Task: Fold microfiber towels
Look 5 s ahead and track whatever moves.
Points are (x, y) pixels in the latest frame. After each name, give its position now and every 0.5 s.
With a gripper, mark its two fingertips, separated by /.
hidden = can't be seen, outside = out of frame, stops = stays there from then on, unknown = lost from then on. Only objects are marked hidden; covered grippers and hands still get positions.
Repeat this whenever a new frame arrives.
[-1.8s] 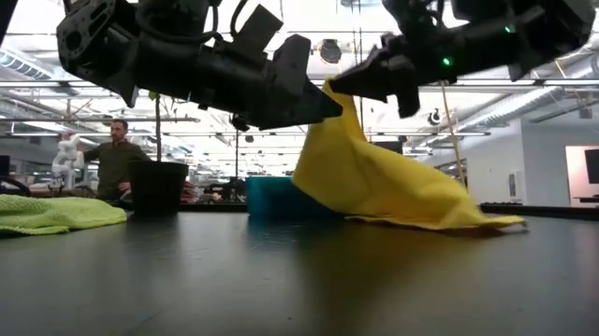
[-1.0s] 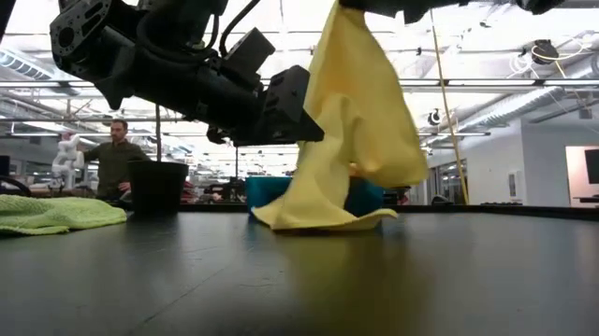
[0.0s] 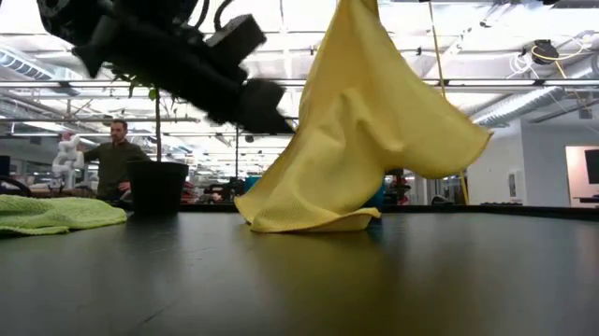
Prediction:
yellow microfiber towel: (354, 133) (352, 137) (349, 140) (354, 150) (350, 162) (323, 143) (307, 102) (299, 89) (310, 130) (321, 171) (327, 194)
left gripper: (295, 133)/(290, 130) (277, 164)/(274, 161) (260, 196)/(257, 193) (249, 205)/(247, 201) (231, 148)/(229, 144) (206, 87)/(204, 83) outside outside outside outside (177, 144)/(178, 140)
right gripper: (354, 0)/(353, 0) (355, 0)/(354, 0) (355, 0)/(354, 0) (358, 12)/(357, 10) (371, 37)/(371, 33) (385, 49)/(385, 44) outside outside outside outside (438, 132)/(436, 127)

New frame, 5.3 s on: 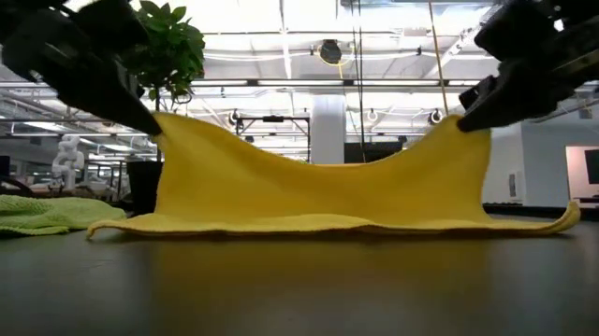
yellow microfiber towel: (326, 190) (328, 194) (334, 199) (339, 205) (343, 217) (346, 220) (348, 220) (347, 220) (346, 220) (343, 220) (338, 221)
left gripper: (160, 133)/(161, 130) (123, 190)/(126, 186) (131, 185)/(134, 180) (145, 171)/(149, 166) (169, 154)/(173, 149) (180, 196)/(185, 192) (188, 215)/(193, 212) (204, 206)/(208, 203) (220, 194)/(224, 190) (230, 186)/(234, 182) (209, 196)/(214, 192)
right gripper: (461, 129)/(458, 123) (499, 151)/(495, 146) (528, 172)/(523, 166) (540, 176)/(534, 169) (514, 179)/(508, 171) (499, 202)/(485, 200) (478, 215)/(468, 211) (465, 202)/(457, 198) (454, 184)/(446, 180) (446, 172)/(438, 169) (451, 189)/(440, 186)

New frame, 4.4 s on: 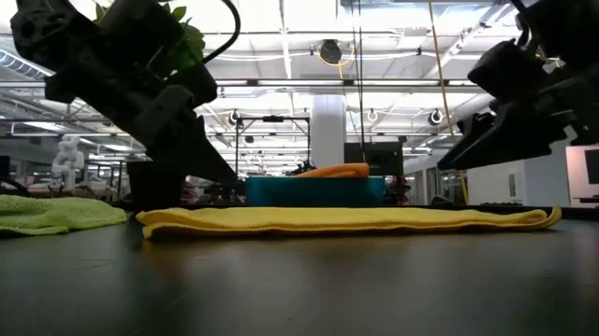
yellow microfiber towel: (344, 220) (339, 221) (333, 222) (328, 223) (321, 223) (321, 223) (324, 222) (332, 219) (340, 217) (357, 196) (371, 177)
left gripper: (234, 184)/(238, 180) (213, 194)/(218, 190) (192, 204)/(198, 201) (170, 215)/(178, 211) (180, 198)/(188, 193) (159, 211)/(191, 201) (188, 230)/(210, 208) (206, 217)/(219, 203) (223, 204)/(228, 199) (272, 174)/(276, 169) (314, 147)/(319, 143)
right gripper: (446, 169)/(437, 166) (450, 186)/(440, 183) (454, 203)/(442, 199) (459, 220)/(445, 216) (438, 195)/(429, 190) (435, 175)/(426, 169) (426, 154)/(416, 150) (430, 159)/(408, 158) (434, 164)/(399, 165) (426, 178)/(399, 173) (415, 186)/(401, 174)

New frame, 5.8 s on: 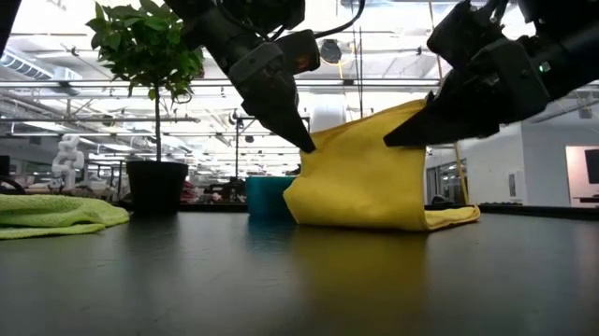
yellow microfiber towel: (371, 177) (371, 179) (369, 180) (370, 181) (368, 167) (363, 126) (359, 125) (364, 176) (369, 203) (371, 208) (371, 208)
left gripper: (310, 152)/(314, 148) (307, 155)/(313, 151) (303, 157)/(309, 153) (301, 157)/(306, 154) (286, 135)/(292, 131) (257, 64)/(264, 58) (238, 19)/(245, 18) (295, 111)/(301, 107) (305, 177)/(309, 174) (301, 190)/(306, 187) (292, 201)/(297, 197)
right gripper: (384, 141)/(389, 136) (386, 142)/(390, 136) (389, 136)/(393, 131) (395, 136)/(397, 131) (399, 110)/(402, 105) (419, 46)/(423, 41) (452, 22)/(455, 21) (422, 125)/(423, 119) (421, 184)/(420, 179) (421, 195)/(419, 191) (406, 185)/(402, 180)

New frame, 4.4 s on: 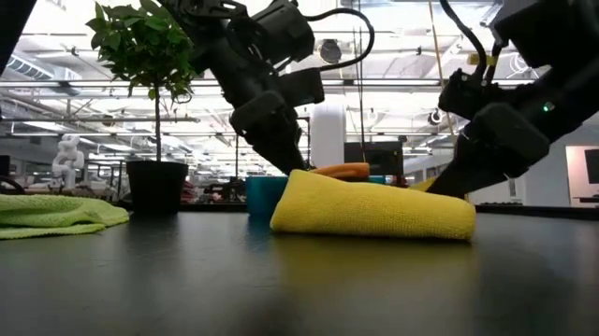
yellow microfiber towel: (371, 208) (371, 208) (371, 208) (380, 208) (396, 207) (393, 208) (394, 209) (398, 210) (378, 217) (369, 218) (360, 218)
left gripper: (302, 189)/(307, 186) (293, 199)/(298, 196) (284, 210)/(289, 206) (286, 213)/(291, 208) (294, 211)/(300, 206) (236, 200)/(245, 193) (276, 187)/(283, 182) (308, 211)/(314, 205) (277, 231)/(287, 220) (284, 190)/(292, 177) (290, 150)/(297, 135)
right gripper: (423, 197)/(421, 192) (408, 186)/(404, 182) (393, 175)/(387, 171) (384, 181)/(378, 177) (381, 197)/(376, 193) (382, 203)/(377, 198) (381, 203)/(376, 198) (378, 203)/(374, 198) (376, 210)/(373, 205) (377, 177)/(373, 171) (377, 143)/(373, 138)

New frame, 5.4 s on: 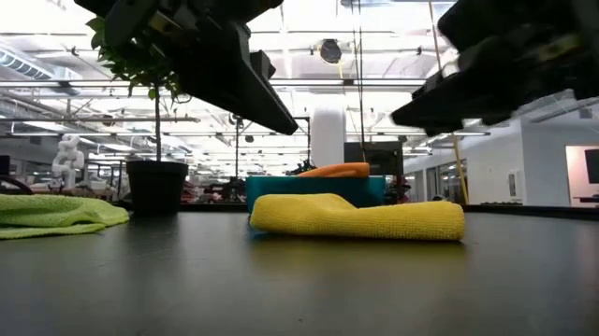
yellow microfiber towel: (357, 218) (357, 218) (354, 217) (345, 213) (338, 203) (334, 196) (333, 195) (331, 191) (326, 186) (322, 180) (320, 166)
left gripper: (290, 134)/(298, 128) (319, 133)/(327, 125) (324, 141)/(331, 133) (330, 137)/(337, 128) (332, 143)/(339, 131) (344, 180)/(351, 160) (344, 174)/(348, 163) (342, 165)/(344, 158) (337, 154)/(339, 148) (331, 140)/(334, 135) (324, 119)/(328, 113)
right gripper: (396, 122)/(391, 116) (446, 148)/(419, 131) (453, 222)/(411, 201) (419, 215)/(407, 198) (385, 191)/(386, 180) (360, 173)/(361, 167) (358, 171)/(358, 164) (367, 183)/(365, 171) (387, 207)/(381, 184) (404, 228)/(395, 196) (399, 227)/(397, 198)

